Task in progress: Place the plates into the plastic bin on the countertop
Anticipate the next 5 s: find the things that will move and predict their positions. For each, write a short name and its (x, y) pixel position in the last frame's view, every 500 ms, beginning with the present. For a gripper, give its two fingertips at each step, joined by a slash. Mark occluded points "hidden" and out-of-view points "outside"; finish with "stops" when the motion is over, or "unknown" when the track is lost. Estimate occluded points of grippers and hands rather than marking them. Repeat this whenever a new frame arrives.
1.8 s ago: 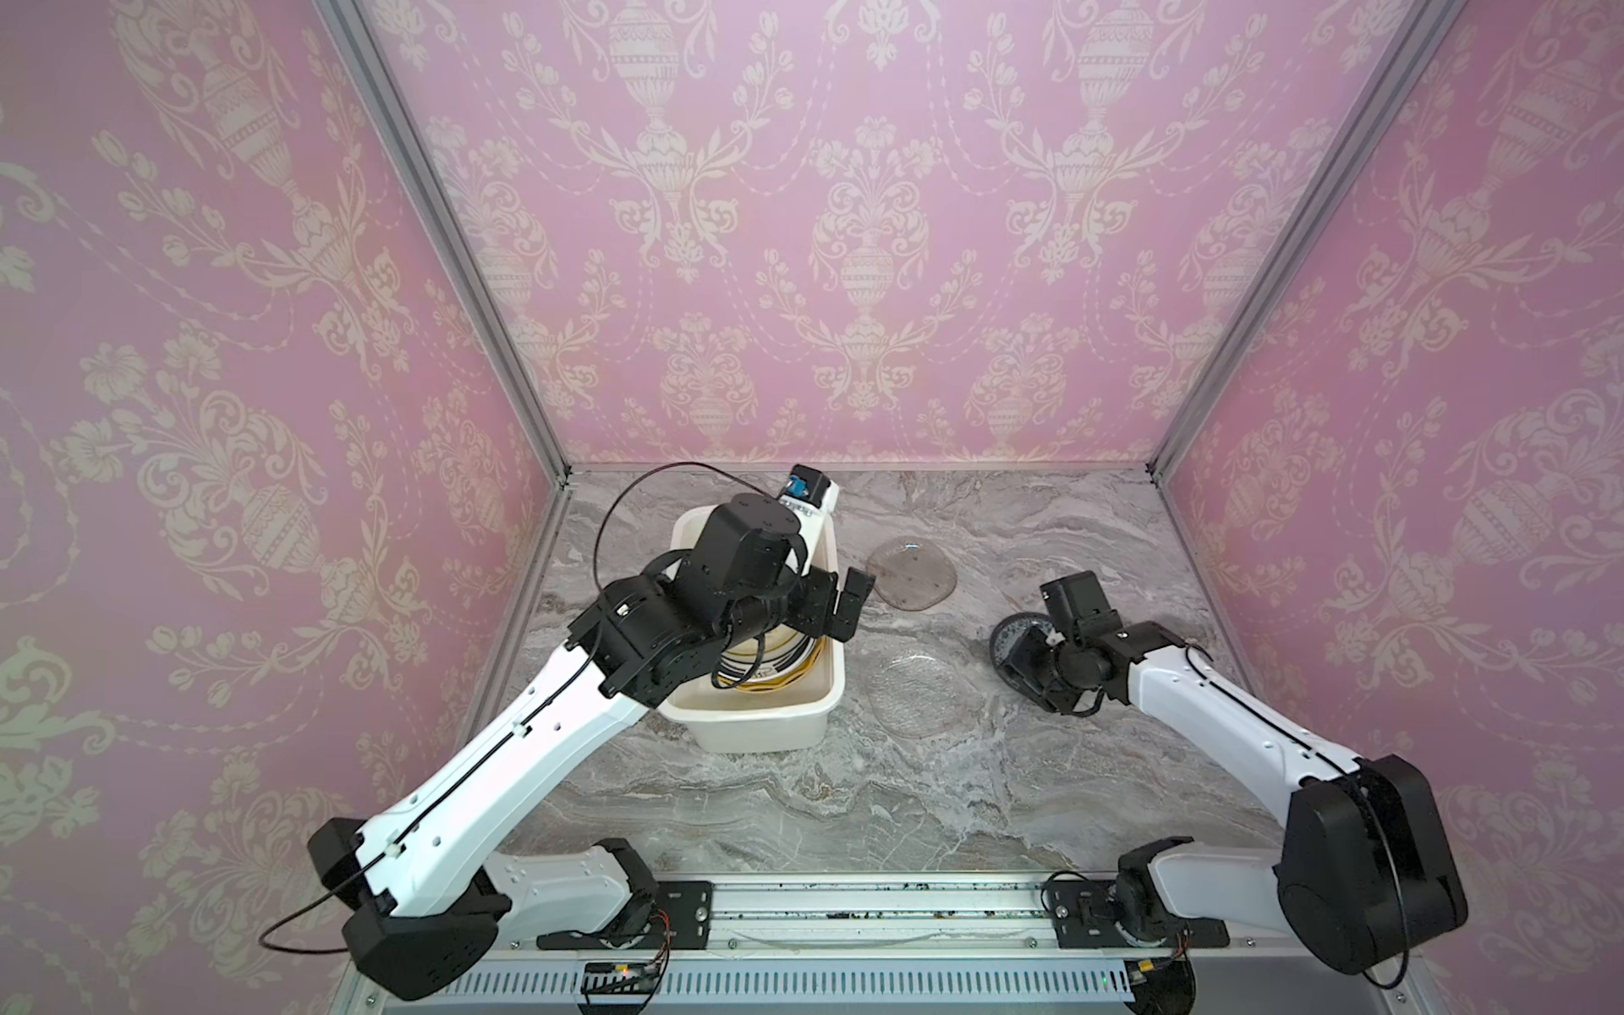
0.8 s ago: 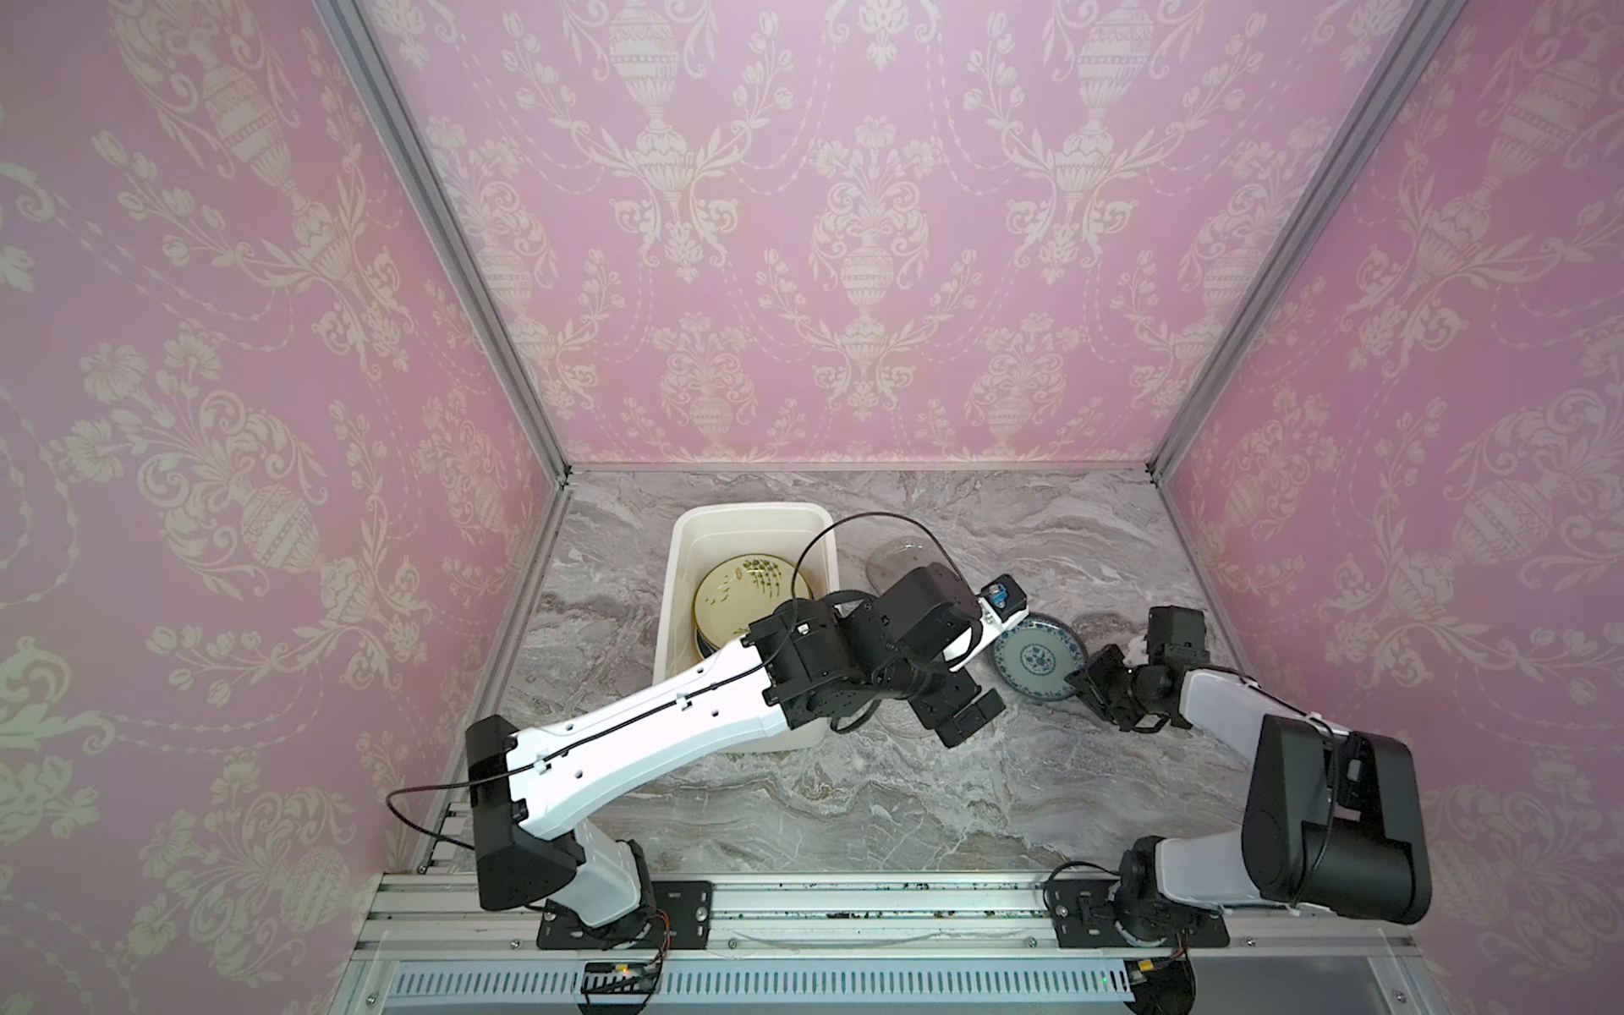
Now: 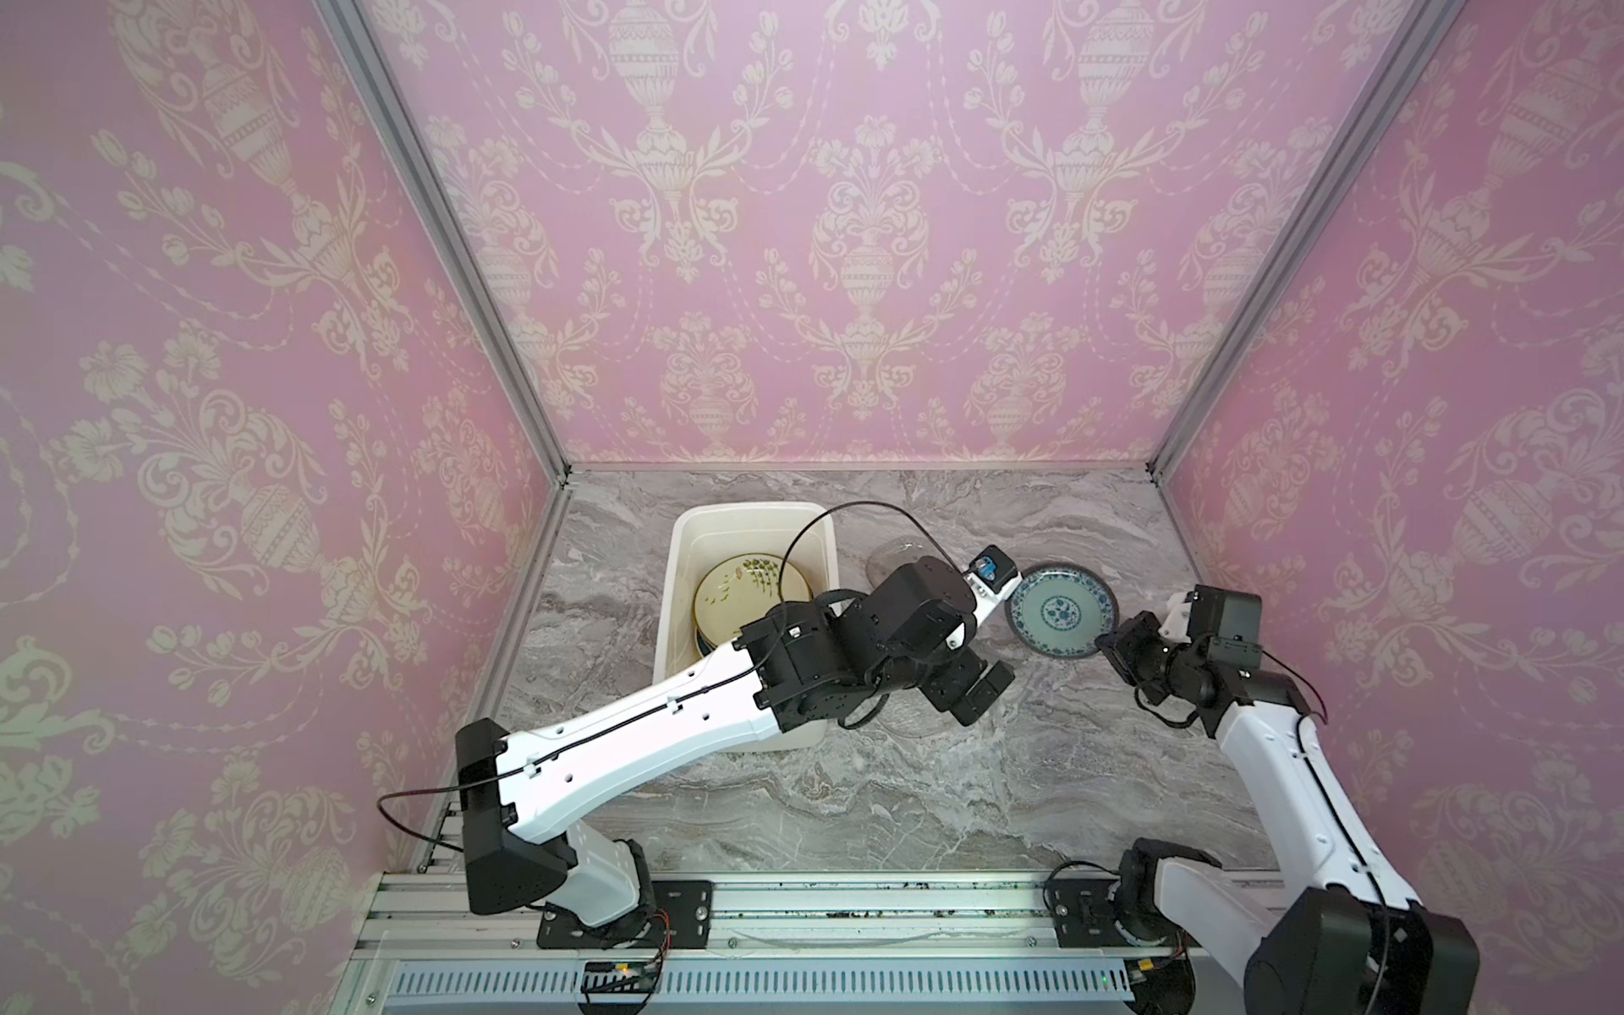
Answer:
blue patterned plate: (1061, 609) (1008, 584) (921, 570) (796, 569) (735, 562) (735, 572) (737, 574) (738, 575) (739, 577) (750, 592) (756, 605)
robot's left gripper: (944, 606)/(1007, 669) (777, 541)/(860, 574) (641, 557)/(736, 579) (620, 554)/(718, 581) (593, 552)/(694, 577) (588, 553)/(690, 578) (582, 556)/(685, 581) (577, 557)/(680, 582) (571, 556)/(676, 579) stops
robot's right gripper: (1097, 640)/(1098, 642) (1071, 610)/(1072, 612) (964, 598)/(965, 601) (834, 602)/(836, 605) (759, 596)/(760, 599) (755, 602)/(756, 605) (756, 600)/(757, 603) (754, 603)/(755, 605) (753, 607)/(754, 610) (757, 621)/(759, 625) (744, 605)/(761, 639)

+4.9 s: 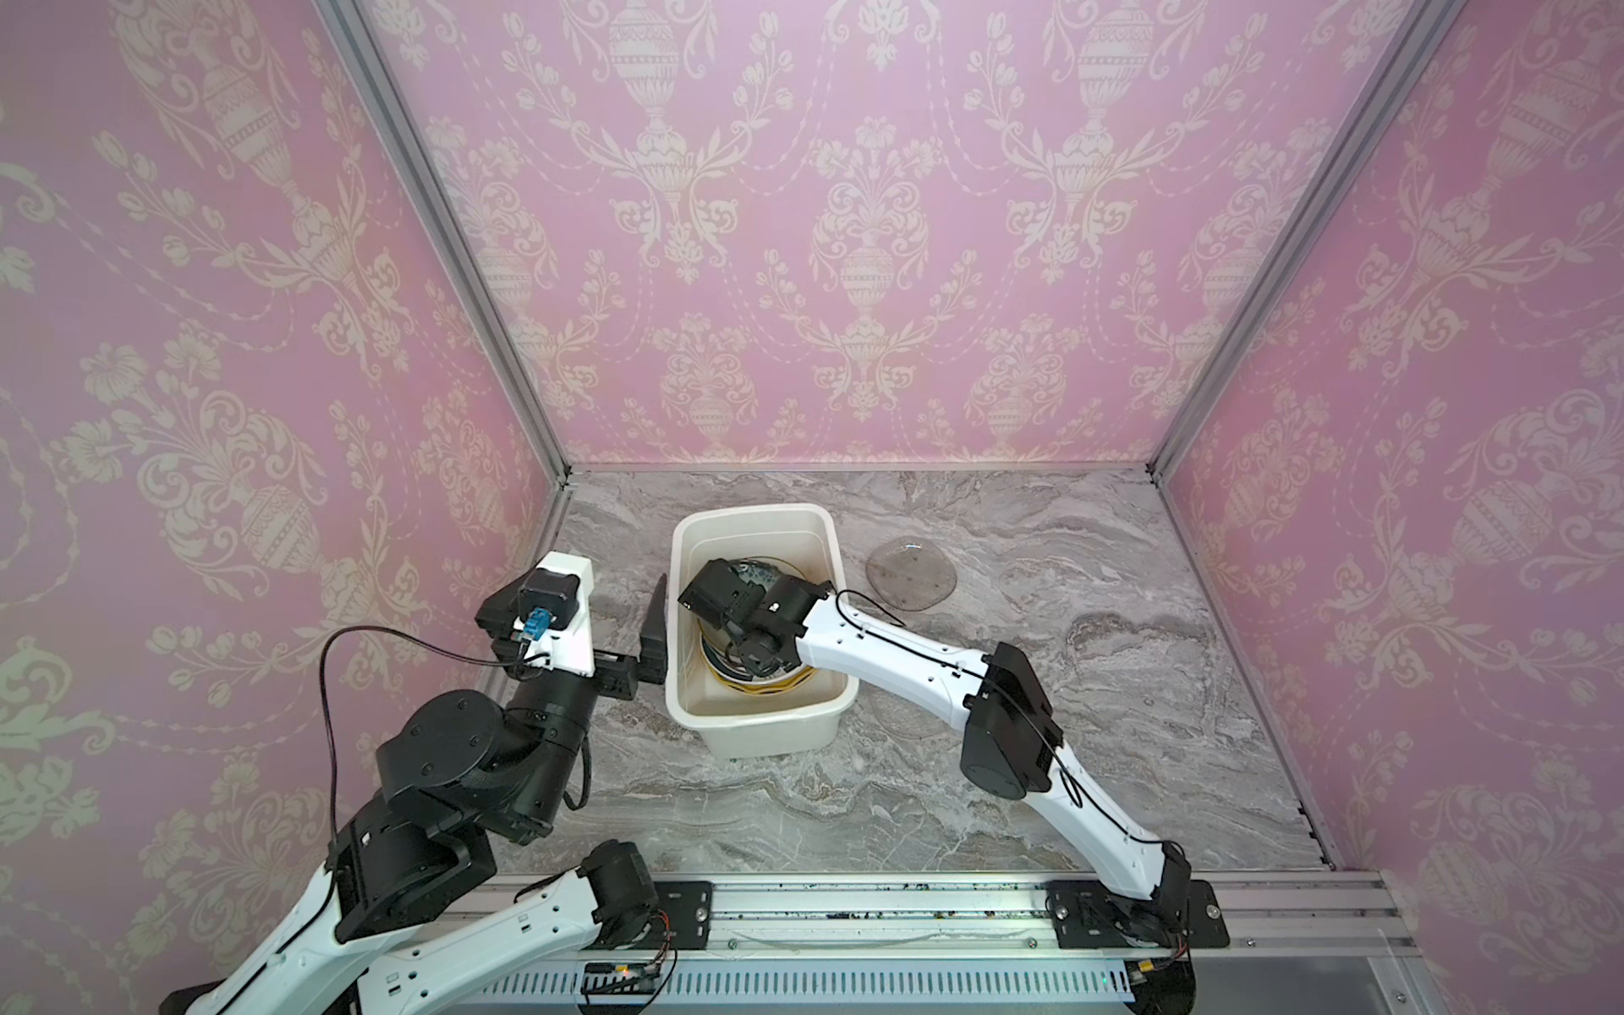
clear glass plate: (911, 667) (911, 667) (911, 667) (911, 667) (911, 667) (911, 658) (916, 610) (895, 548) (801, 554) (759, 587) (759, 607)
robot's left gripper: (560, 556)/(666, 579) (553, 544)/(661, 566) (589, 537)/(693, 563) (767, 568)/(844, 612) (796, 617)/(867, 622) (803, 622)/(873, 619) (793, 612)/(863, 609) (706, 559)/(787, 571) (620, 558)/(713, 572) (619, 556)/(712, 574) (631, 562)/(721, 583)
robot's right gripper: (746, 608)/(760, 637) (749, 571)/(772, 614) (804, 551)/(830, 587) (958, 593)/(991, 615) (948, 678)/(980, 687) (952, 679)/(958, 680) (965, 652)/(966, 652) (968, 548)/(969, 549) (841, 546)/(842, 546) (809, 576)/(810, 576) (789, 592)/(790, 592)

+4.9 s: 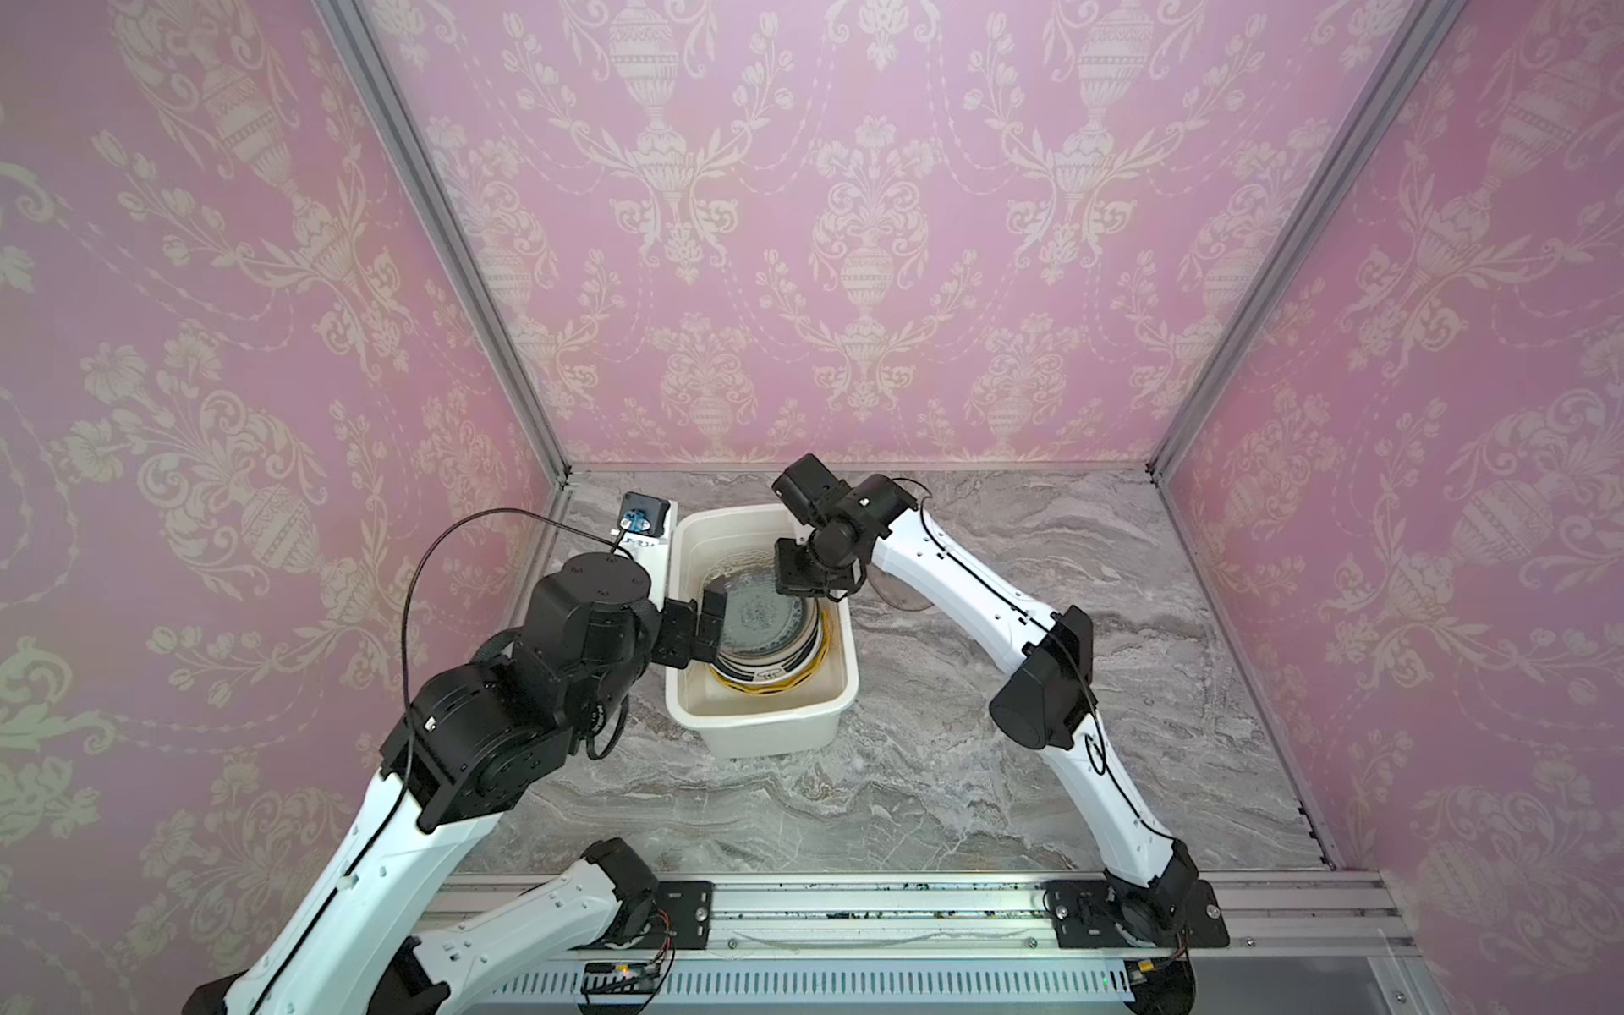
smoky glass plate: (911, 573) (911, 573) (911, 573) (911, 573) (911, 573) (911, 573) (908, 573) (904, 566) (929, 540) (872, 550) (775, 566)
robot's left gripper: (630, 561)/(720, 582) (634, 557)/(724, 580) (633, 554)/(723, 578) (697, 574)/(779, 590) (804, 588)/(874, 585) (843, 561)/(912, 558) (852, 553)/(921, 553) (854, 550)/(923, 550) (797, 545)/(871, 544) (678, 604)/(757, 603) (568, 604)/(659, 595)
robot's right gripper: (790, 589)/(790, 589) (779, 582)/(788, 583) (767, 574)/(790, 576) (850, 512)/(878, 516) (938, 570)/(973, 584) (931, 560)/(965, 576) (928, 561)/(949, 571) (937, 574)/(938, 575) (969, 558)/(970, 559) (926, 560)/(927, 560) (817, 580)/(819, 581)

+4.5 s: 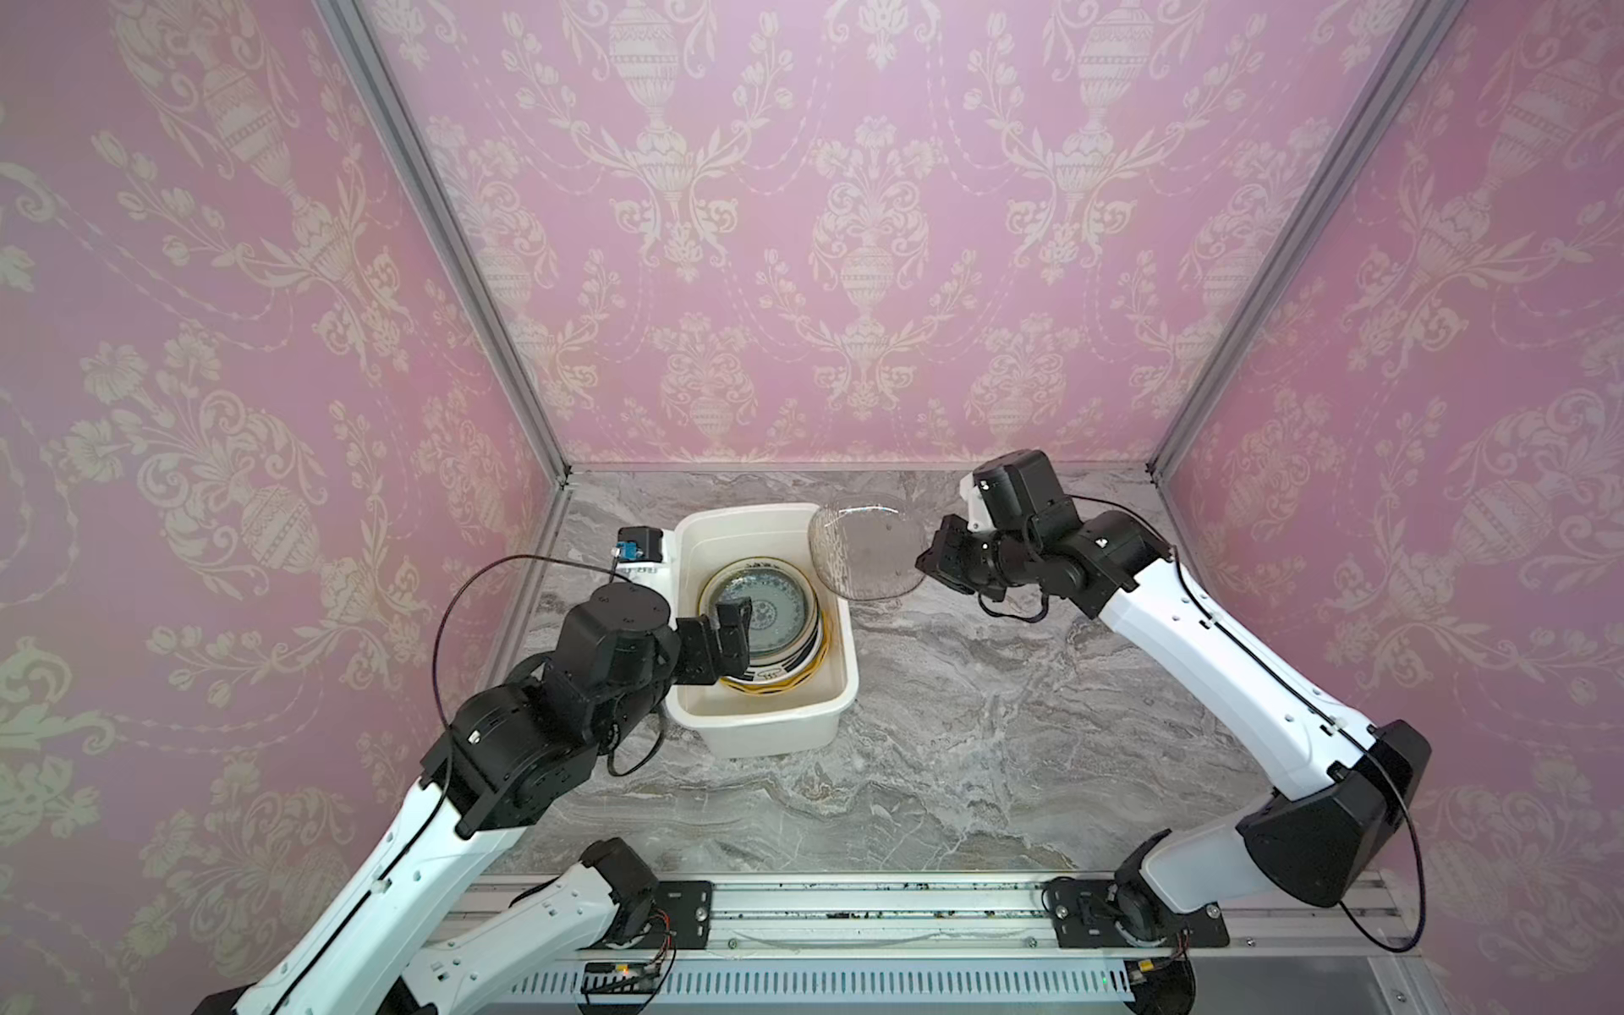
smoky glass plate: (868, 551) (768, 568) (744, 585) (746, 599) (748, 599) stops
robot's left gripper: (669, 606)/(749, 604) (564, 604)/(656, 595) (541, 606)/(637, 597) (535, 605)/(633, 598) (542, 597)/(640, 591) (540, 593)/(638, 587) (536, 591)/(635, 585) (536, 589)/(635, 582) (573, 586)/(659, 574) (552, 697)/(616, 662) (564, 656)/(624, 627)
robot's right gripper: (919, 562)/(921, 562) (812, 581)/(813, 582) (774, 597)/(776, 597) (780, 595)/(782, 596) (794, 601)/(796, 602) (788, 603)/(792, 604) (780, 596)/(806, 604) (767, 541)/(807, 546) (1015, 510)/(1060, 515) (1075, 645)/(1123, 653) (1048, 626)/(1093, 630)

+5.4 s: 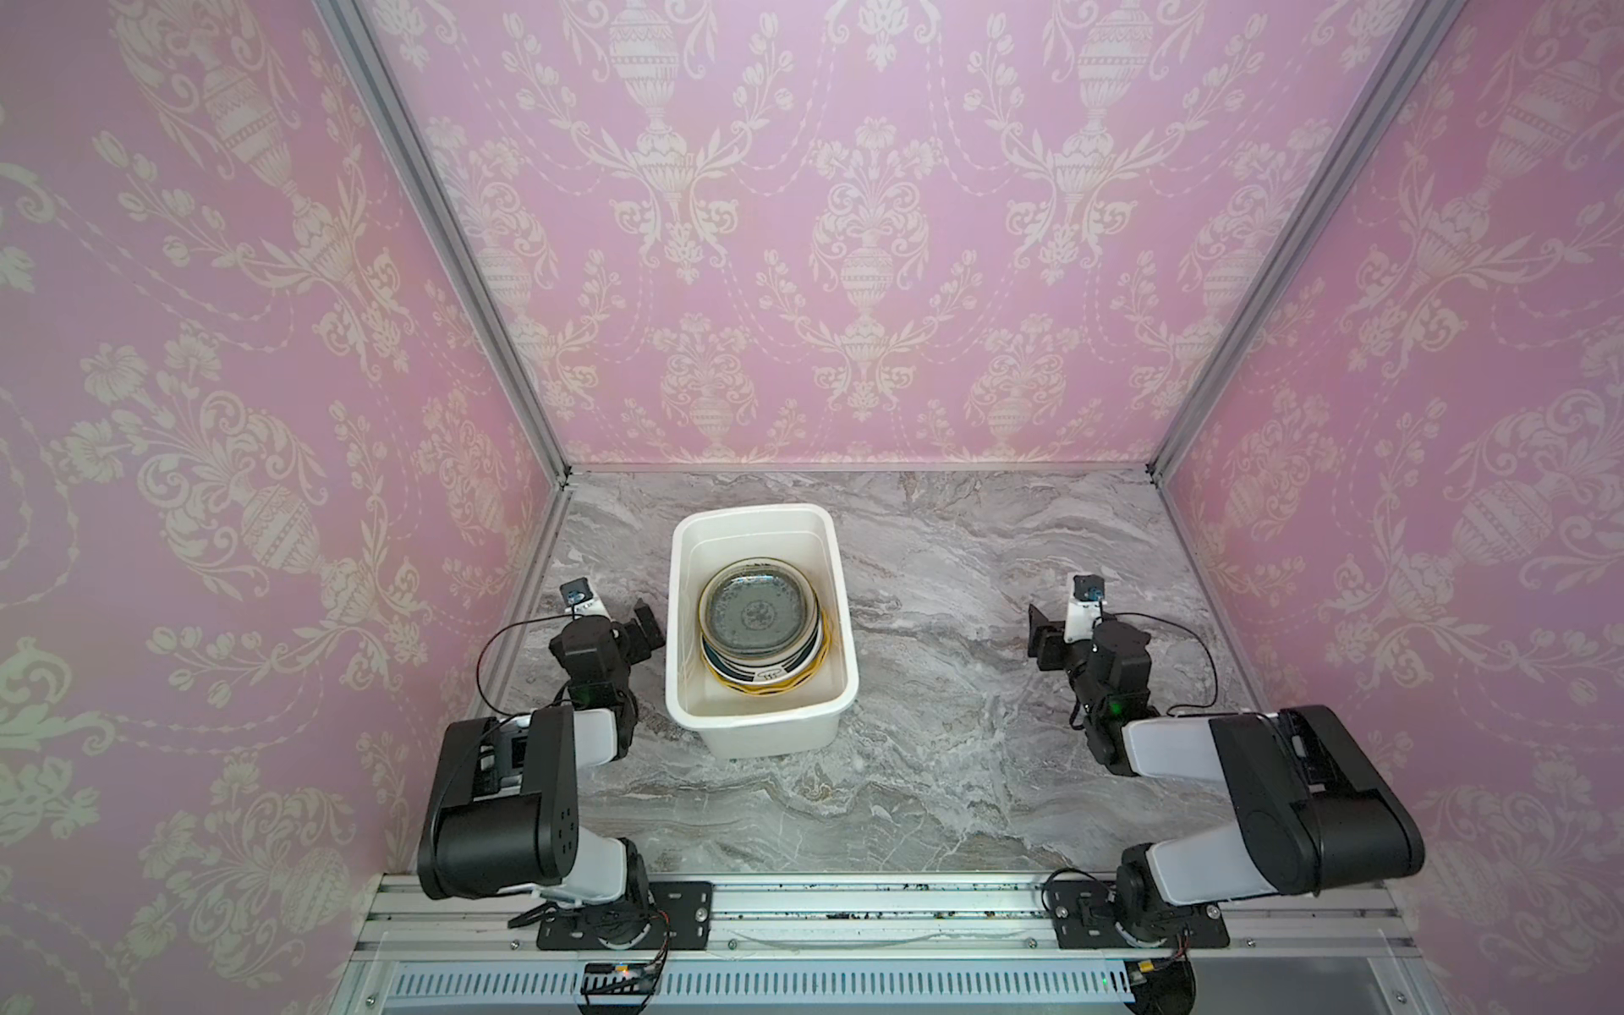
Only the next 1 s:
robot's left gripper: (581, 624)/(641, 602) (620, 614)/(680, 607) (617, 610)/(679, 603)

